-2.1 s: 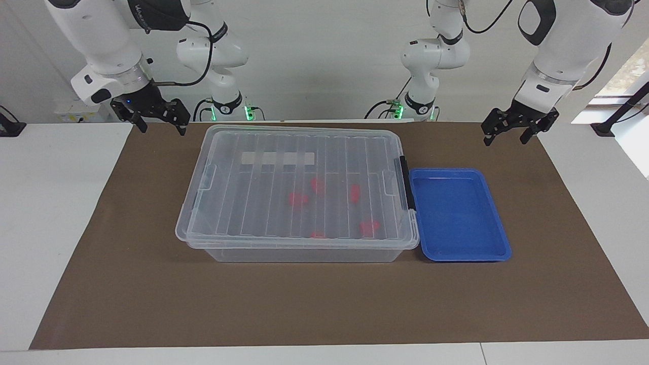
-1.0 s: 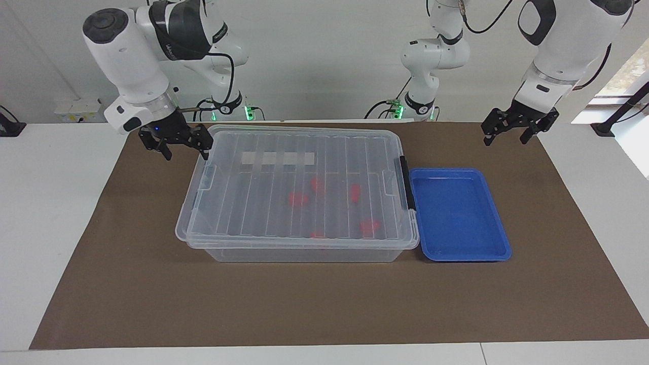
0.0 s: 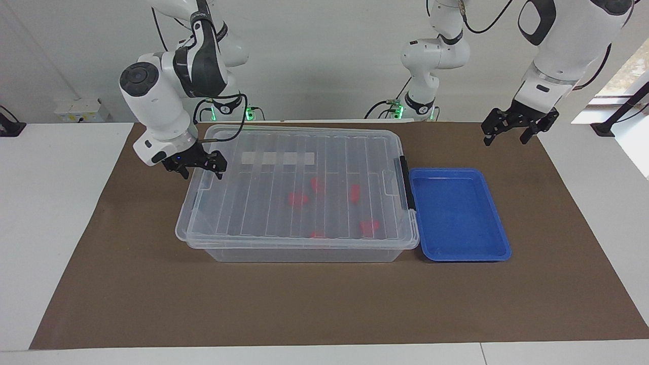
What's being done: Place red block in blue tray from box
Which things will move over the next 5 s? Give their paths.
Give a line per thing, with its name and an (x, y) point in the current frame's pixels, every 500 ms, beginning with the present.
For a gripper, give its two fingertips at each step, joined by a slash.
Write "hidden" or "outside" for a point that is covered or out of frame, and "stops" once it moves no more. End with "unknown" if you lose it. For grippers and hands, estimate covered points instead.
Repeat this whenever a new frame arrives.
clear plastic lid: (300, 182) (290, 182) (271, 182) (251, 182) (239, 182) stops
robot's left gripper: (491, 142)/(525, 140) (491, 142)/(525, 140) (490, 142)/(524, 139) (488, 141)/(522, 139) (464, 140)/(499, 141) (400, 148)/(433, 148) (370, 166)/(400, 167) (356, 185)/(384, 185) (352, 186)/(380, 187) (344, 189)/(370, 191) (344, 193)/(366, 195)
robot's right gripper: (188, 176)/(219, 176) (180, 173)/(211, 174) (156, 175)/(187, 175) (137, 177)/(170, 176) (121, 177)/(155, 176) (118, 177)/(152, 176) (115, 176)/(149, 175) (112, 176)/(146, 175) (109, 175)/(143, 174) stops

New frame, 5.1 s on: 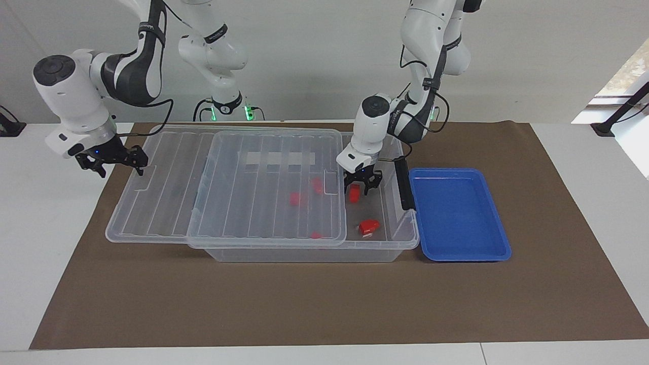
clear plastic lid: (235, 182) (233, 182) (230, 182) (229, 182) (229, 182) (229, 182) (229, 182) (229, 182) (229, 182) (242, 183) (268, 183)
red block: (354, 193) (355, 193) (368, 180) (411, 164) (452, 181) (458, 194) (451, 202) stops
robot's left gripper: (344, 193)/(365, 195) (349, 194)/(358, 194) (360, 172)/(371, 171) (402, 161)/(412, 160) (455, 177)/(465, 176) (446, 201)/(456, 200) (444, 204)/(454, 203) (442, 199)/(468, 196) (460, 178)/(490, 175) (477, 150)/(510, 147) (492, 138)/(526, 136)
robot's right gripper: (104, 175)/(139, 173) (100, 174)/(135, 172) (98, 174)/(134, 172) (96, 170)/(133, 168) (142, 146)/(179, 143) (177, 140)/(213, 140) (174, 141)/(210, 141) (101, 151)/(121, 150) (104, 177)/(104, 177) (131, 185)/(131, 185) (158, 188)/(158, 188)

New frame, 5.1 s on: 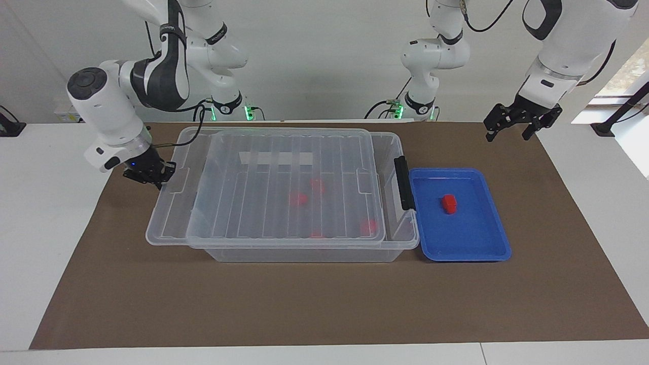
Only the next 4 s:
clear plastic lid: (271, 184) (290, 184) (299, 184) (302, 184) stops
robot's right gripper: (162, 188)/(162, 188) (180, 186)/(181, 186) (188, 185)/(189, 185) (183, 183)/(193, 183) (161, 166)/(195, 165) (150, 137)/(186, 136) (149, 134)/(185, 134) (148, 140)/(184, 140) (144, 140)/(180, 141)

